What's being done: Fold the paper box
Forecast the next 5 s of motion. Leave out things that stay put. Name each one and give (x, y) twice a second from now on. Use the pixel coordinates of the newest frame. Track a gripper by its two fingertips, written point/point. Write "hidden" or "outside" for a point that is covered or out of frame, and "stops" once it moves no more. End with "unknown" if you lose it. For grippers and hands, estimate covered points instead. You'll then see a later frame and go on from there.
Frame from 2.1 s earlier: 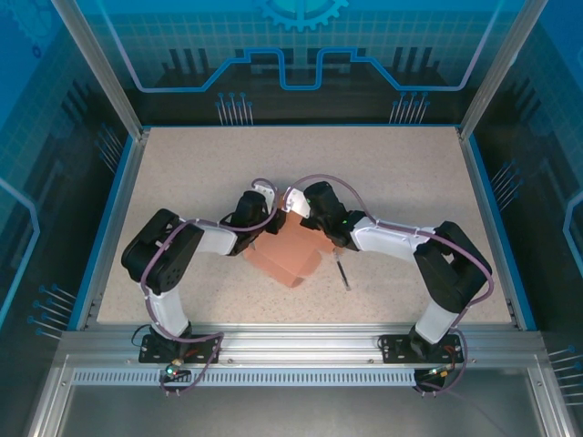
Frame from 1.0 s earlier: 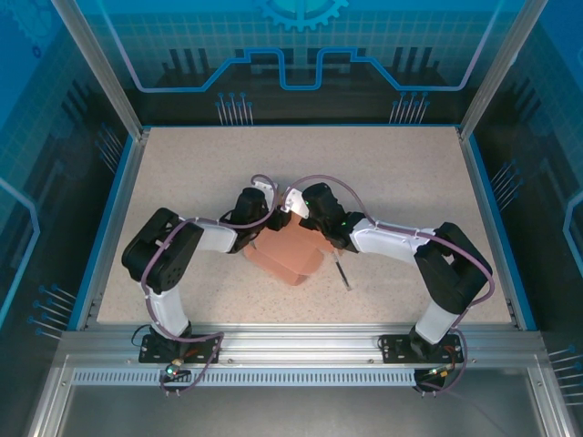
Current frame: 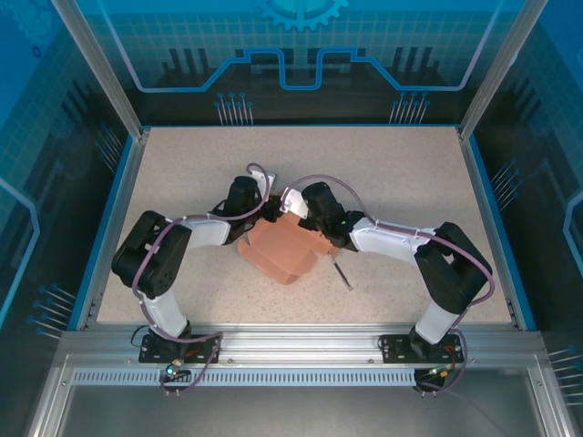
robot's left gripper: (276, 197)/(284, 200) (275, 199)/(280, 200) (273, 197)/(281, 199) (263, 200)/(279, 204) (266, 205)/(282, 210) (262, 208)/(280, 214) (268, 210)/(279, 213) (272, 209)/(278, 211) (274, 205)/(277, 205) (272, 206)/(275, 207) (276, 212)/(278, 213)
robot's right gripper: (305, 202)/(305, 202) (299, 202)/(299, 202) (299, 201)/(299, 201) (298, 200)/(298, 200) (299, 199)/(299, 199) (301, 197)/(301, 197) (299, 199)/(299, 199) (299, 200)/(299, 200) (298, 197)/(298, 197) (294, 201)/(299, 192) (298, 190)/(307, 178)

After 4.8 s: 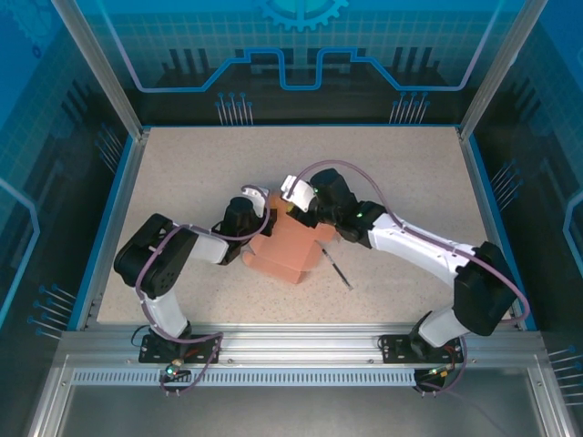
orange paper box: (291, 236) (294, 246) (295, 250) (295, 252) (293, 253) (293, 252) (294, 250) (293, 246) (292, 240) stops
robot's left gripper: (272, 209)/(274, 209) (283, 216)/(286, 217) (285, 220)/(288, 222) (284, 220)/(288, 223) (283, 221)/(288, 224) (284, 221)/(286, 223) (281, 219)/(283, 220) (276, 218)/(277, 219) (269, 215)/(270, 215) stops
robot's right gripper: (291, 206)/(298, 193) (303, 178)/(313, 171) (292, 197)/(300, 194) (291, 209)/(299, 206) (289, 211)/(296, 208) (289, 210)/(297, 207) (300, 198)/(308, 195) (321, 214)/(332, 208) (317, 222)/(332, 214) (310, 222)/(325, 213) (301, 219)/(315, 213)

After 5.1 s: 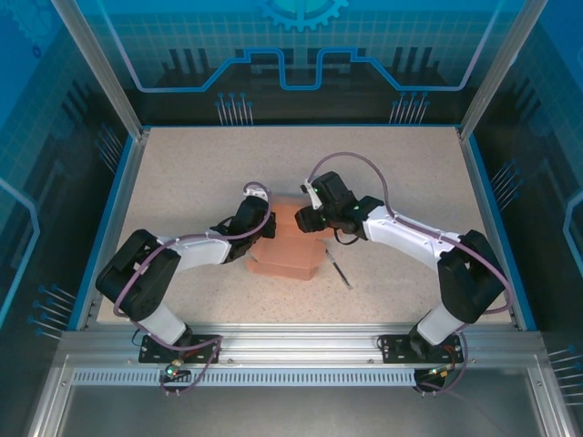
orange paper box: (292, 236) (292, 233) (292, 231) (292, 232) (292, 231) stops
robot's right gripper: (301, 218)/(315, 212) (321, 235)/(338, 229) (321, 232)/(338, 229) (318, 229)/(334, 227) (312, 222)/(326, 220) (320, 227)/(335, 226) (321, 234)/(338, 232) (315, 228)/(329, 226) (312, 225)/(326, 222) (310, 225)/(323, 221) (308, 229)/(320, 225)

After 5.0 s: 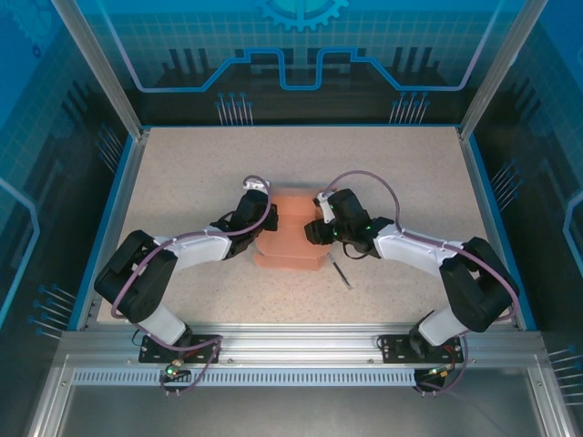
robot's right gripper: (308, 229)/(320, 225) (318, 227)/(331, 220) (353, 200)/(364, 196) (339, 208)/(348, 204) (326, 213)/(333, 209) (318, 214)/(325, 210) (314, 210)/(322, 206) (323, 205)/(327, 203) (327, 201)/(330, 200) (325, 203)/(332, 199) (317, 205)/(334, 197)

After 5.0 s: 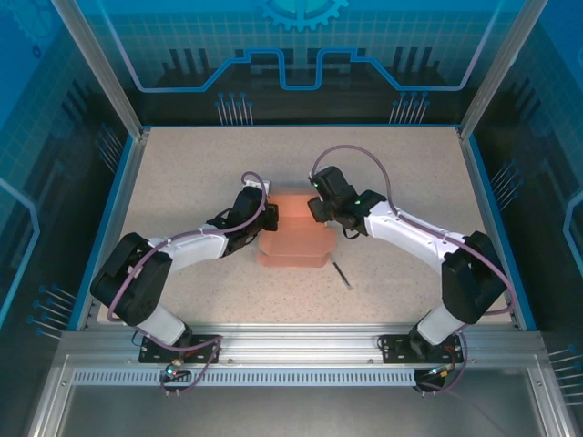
orange paper box: (295, 226) (289, 221) (275, 218) stops
robot's left gripper: (272, 209)/(273, 209) (264, 209)/(266, 209) (251, 215)/(252, 215) (249, 218)/(250, 218) (250, 214)/(251, 215) (260, 210)/(264, 212) (264, 199)/(278, 205) (258, 165)/(278, 170) (202, 187)/(223, 182) (226, 230)/(242, 223) (239, 226)/(253, 219)
robot's right gripper: (317, 205)/(334, 197) (315, 200)/(334, 190) (322, 204)/(340, 195) (329, 213)/(347, 205) (329, 213)/(347, 205) (330, 214)/(348, 205) (332, 214)/(350, 206) (321, 203)/(338, 199) (299, 204)/(313, 202) (296, 223)/(309, 223) (292, 227)/(305, 226)

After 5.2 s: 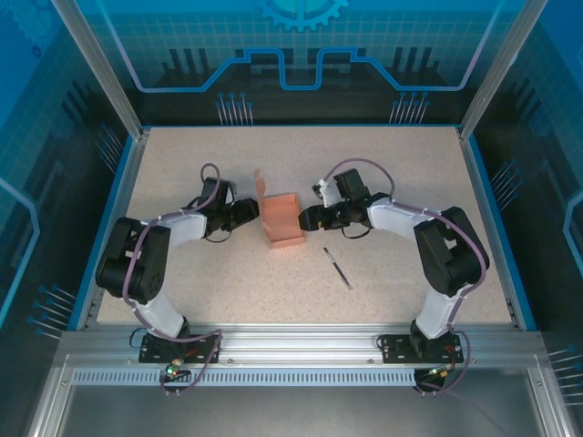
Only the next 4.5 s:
orange paper box: (280, 216) (284, 213) (289, 210) (293, 208) (293, 208) (293, 209) (293, 209) (294, 209) stops
robot's left gripper: (243, 219)/(257, 211) (267, 192)/(281, 187) (247, 180)/(263, 174) (244, 182)/(260, 177) (244, 185)/(260, 179) (243, 187)/(259, 182) (243, 188)/(259, 183) (243, 188)/(259, 183) (242, 191)/(258, 185) (241, 194)/(258, 188)
robot's right gripper: (299, 224)/(311, 223) (320, 212)/(335, 206) (322, 202)/(329, 195) (319, 204)/(322, 201) stops

